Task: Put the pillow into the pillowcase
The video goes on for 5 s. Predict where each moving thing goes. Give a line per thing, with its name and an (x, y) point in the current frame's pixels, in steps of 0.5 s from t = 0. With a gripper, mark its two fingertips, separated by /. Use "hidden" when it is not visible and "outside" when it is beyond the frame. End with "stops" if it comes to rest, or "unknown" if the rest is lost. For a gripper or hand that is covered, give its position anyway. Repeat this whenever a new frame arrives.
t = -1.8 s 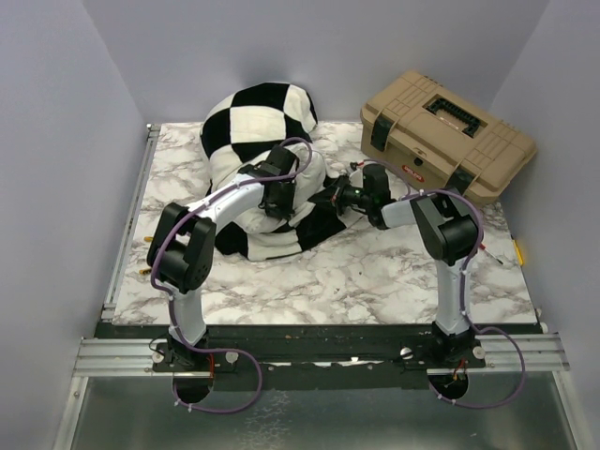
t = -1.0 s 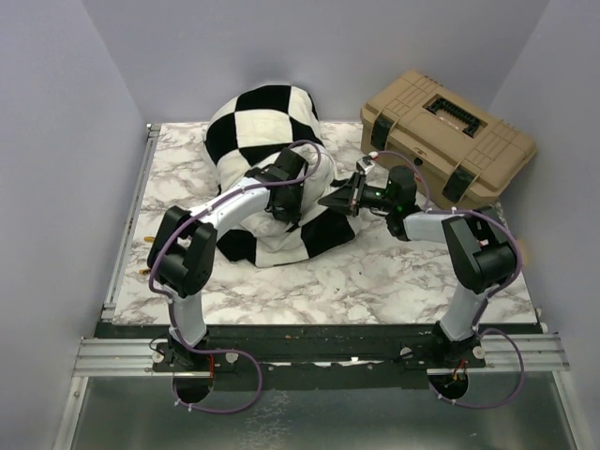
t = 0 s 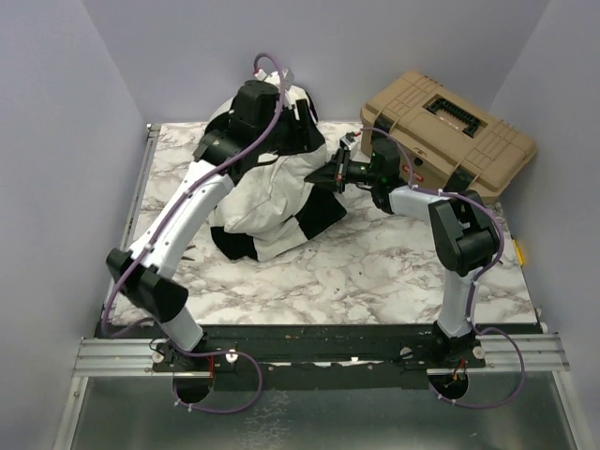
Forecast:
white pillow: (265, 163) (270, 166) (274, 170) (272, 169) (266, 169) (265, 169) (275, 159) (283, 152) (291, 148) (307, 142) (320, 142)
black-and-white checkered pillowcase: (269, 173) (274, 175) (279, 177) (277, 175) (270, 172) (269, 172) (280, 167) (290, 164) (297, 160) (312, 153) (323, 154)
robot's left gripper: (302, 141)/(322, 139) (301, 190)/(303, 190) (326, 202)/(329, 203) (308, 201)/(327, 207) (252, 193)/(284, 198) (230, 261)/(262, 257) (313, 191)/(320, 189) (331, 173)/(335, 172) (341, 168)/(342, 168) (346, 142)/(346, 142) (368, 161)/(368, 161)
robot's right gripper: (306, 179)/(306, 179) (322, 198)/(322, 198) (326, 185)/(326, 185) (321, 186)/(321, 186) (319, 181)/(319, 181) (319, 180)/(319, 180) (328, 179)/(328, 179) (337, 176)/(337, 176) (340, 163)/(340, 163) (343, 158)/(343, 158) (346, 163)/(346, 163)

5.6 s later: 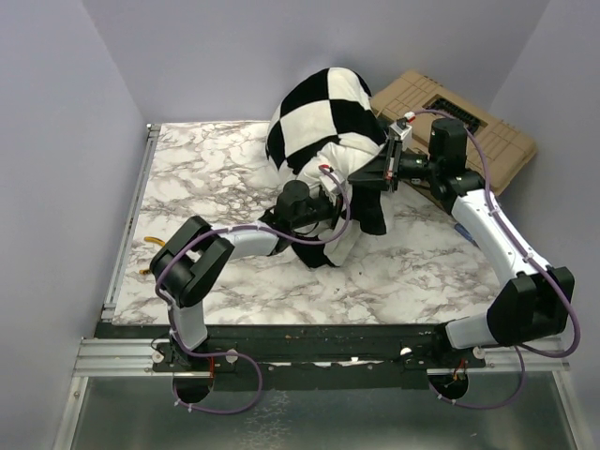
white pillow: (325, 152) (321, 160) (319, 165) (320, 165) (321, 166) (320, 166) (325, 165) (328, 165) (325, 164) (323, 164) (322, 155)
robot's left gripper: (361, 210)/(361, 210) (341, 225)/(348, 236) (347, 171)/(367, 184) (388, 193)/(389, 194) (361, 186)/(368, 190) (343, 178)/(354, 185) (368, 185)/(368, 185) (373, 206)/(373, 206) (317, 204)/(334, 211) (319, 253)/(334, 251) (350, 170)/(350, 170)
robot's right gripper: (348, 179)/(348, 179) (350, 196)/(350, 196) (348, 198)/(348, 198) (374, 196)/(374, 196) (365, 209)/(365, 209) (356, 199)/(356, 199) (376, 202)/(376, 202) (369, 188)/(369, 188) (361, 186)/(361, 186) (361, 186)/(361, 186) (368, 187)/(368, 187)

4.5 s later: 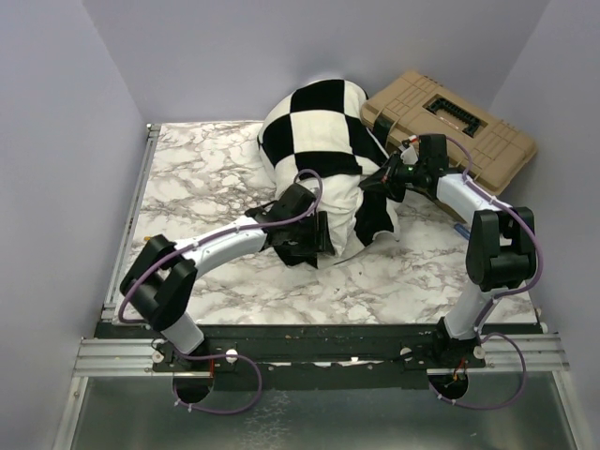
white pillow: (322, 164) (322, 155) (324, 152) (323, 156) (321, 161) (325, 160) (329, 158) (334, 153) (334, 150) stops
black-and-white checkered pillowcase: (326, 172) (328, 171) (331, 169) (332, 171) (329, 173) (333, 175) (337, 177) (340, 177) (340, 176) (339, 174) (338, 169)
robot's left gripper: (318, 253)/(334, 252) (350, 171)/(350, 171) (372, 169)/(372, 169) (373, 208)/(373, 208) (348, 244)/(348, 244) (326, 263)/(334, 267) (345, 209)/(351, 209) (368, 180)/(374, 180) (370, 171)/(376, 170) (370, 165)/(374, 164) (374, 167)/(377, 167)
robot's right gripper: (361, 186)/(361, 186) (367, 187)/(367, 187) (377, 169)/(377, 169) (376, 159)/(376, 159) (351, 182)/(352, 182) (361, 183)/(371, 190) (367, 172)/(383, 182) (377, 215)/(392, 224) (366, 211)/(374, 221) (370, 206)/(370, 206) (377, 202)/(377, 202)

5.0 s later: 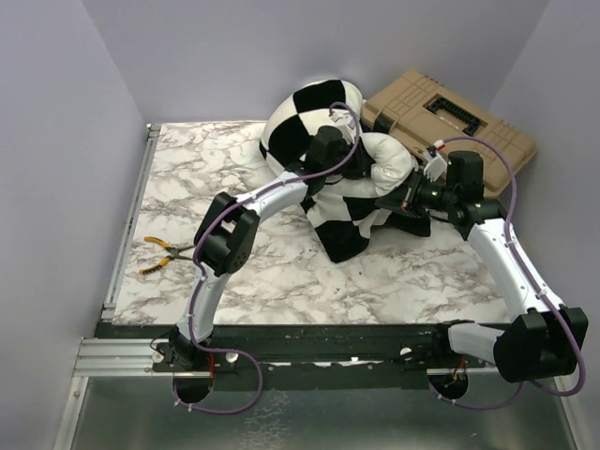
white pillow: (334, 146) (323, 157) (293, 168) (267, 174) (268, 187) (264, 189) (262, 193) stops
black-and-white checkered pillowcase: (338, 169) (337, 178) (312, 192) (283, 195) (273, 198) (274, 200) (274, 203) (274, 203) (275, 208) stops
robot's left gripper: (374, 165)/(376, 165) (358, 215)/(358, 215) (300, 208)/(323, 215) (286, 185)/(314, 188) (309, 212)/(311, 212) (306, 212)/(319, 218) (285, 148)/(316, 155) (319, 209)/(323, 210) (333, 222)/(340, 224) (309, 186)/(324, 187) (315, 213)/(322, 213)
robot's right gripper: (377, 202)/(377, 202) (373, 190)/(373, 190) (342, 204)/(342, 204) (347, 203)/(347, 203) (364, 191)/(364, 191) (320, 183)/(320, 183) (320, 205)/(320, 205) (331, 202)/(331, 202) (329, 182)/(329, 182) (341, 187)/(341, 187) (343, 195)/(352, 200)

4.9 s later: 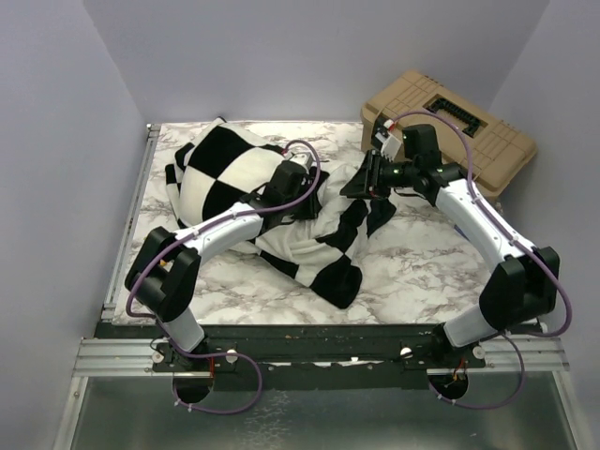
white pillow: (264, 196) (268, 196) (271, 196) (272, 195) (271, 193) (268, 191) (264, 193) (275, 206) (277, 208) (277, 208) (306, 199)
black-and-white checkered pillowcase: (275, 208) (273, 209) (272, 209) (272, 208) (272, 206) (272, 205) (277, 204) (281, 215) (282, 217) (282, 217) (309, 207)
robot's left gripper: (314, 210)/(321, 211) (314, 214)/(322, 214) (319, 210)/(327, 211) (318, 206)/(331, 206) (333, 175)/(349, 175) (327, 210)/(331, 210) (335, 202)/(345, 205) (200, 177)/(232, 166) (224, 250)/(244, 228) (230, 241)/(246, 219) (248, 216)/(259, 206)
robot's right gripper: (342, 191)/(348, 194) (352, 218)/(367, 223) (355, 228)/(369, 232) (353, 232)/(359, 237) (352, 216)/(352, 216) (358, 208)/(358, 208) (341, 186)/(341, 186) (327, 155)/(337, 156) (340, 176)/(358, 182) (358, 212)/(360, 212) (337, 160)/(338, 161)

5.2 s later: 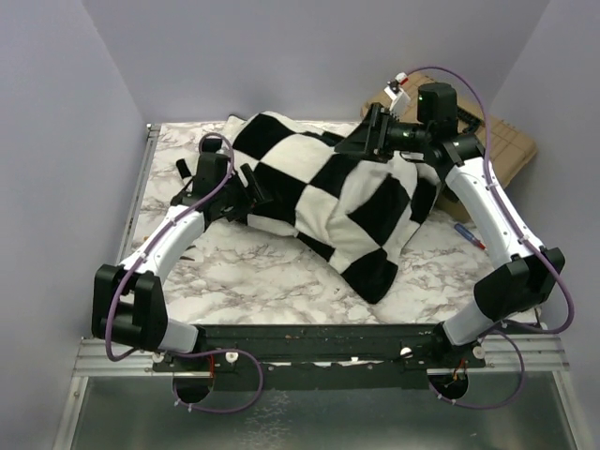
white pillow: (325, 192) (320, 187) (313, 171) (304, 150) hidden hidden hidden hidden hidden hidden hidden
black-and-white checkered pillowcase: (327, 200) (322, 193) (315, 176) (323, 151) (391, 150) (355, 209) (317, 232) (316, 211) (311, 184) (309, 190) (309, 190)
robot's left gripper: (250, 209)/(270, 197) (233, 202)/(257, 190) (240, 179)/(264, 167) (235, 154)/(259, 142) (291, 132)/(311, 125) (235, 146)/(263, 133) (208, 174)/(237, 161) (249, 203)/(267, 196) (211, 191)/(241, 179) (178, 212)/(210, 202) (190, 217)/(220, 212)
robot's right gripper: (338, 148)/(350, 154) (413, 206)/(430, 227) (368, 211)/(375, 226) (387, 99)/(387, 99) (418, 33)/(418, 33) (319, 76)/(324, 83) (365, 124)/(384, 139) (362, 231)/(363, 231) (362, 133)/(389, 140) (422, 197)/(454, 209) (429, 220)/(459, 230)

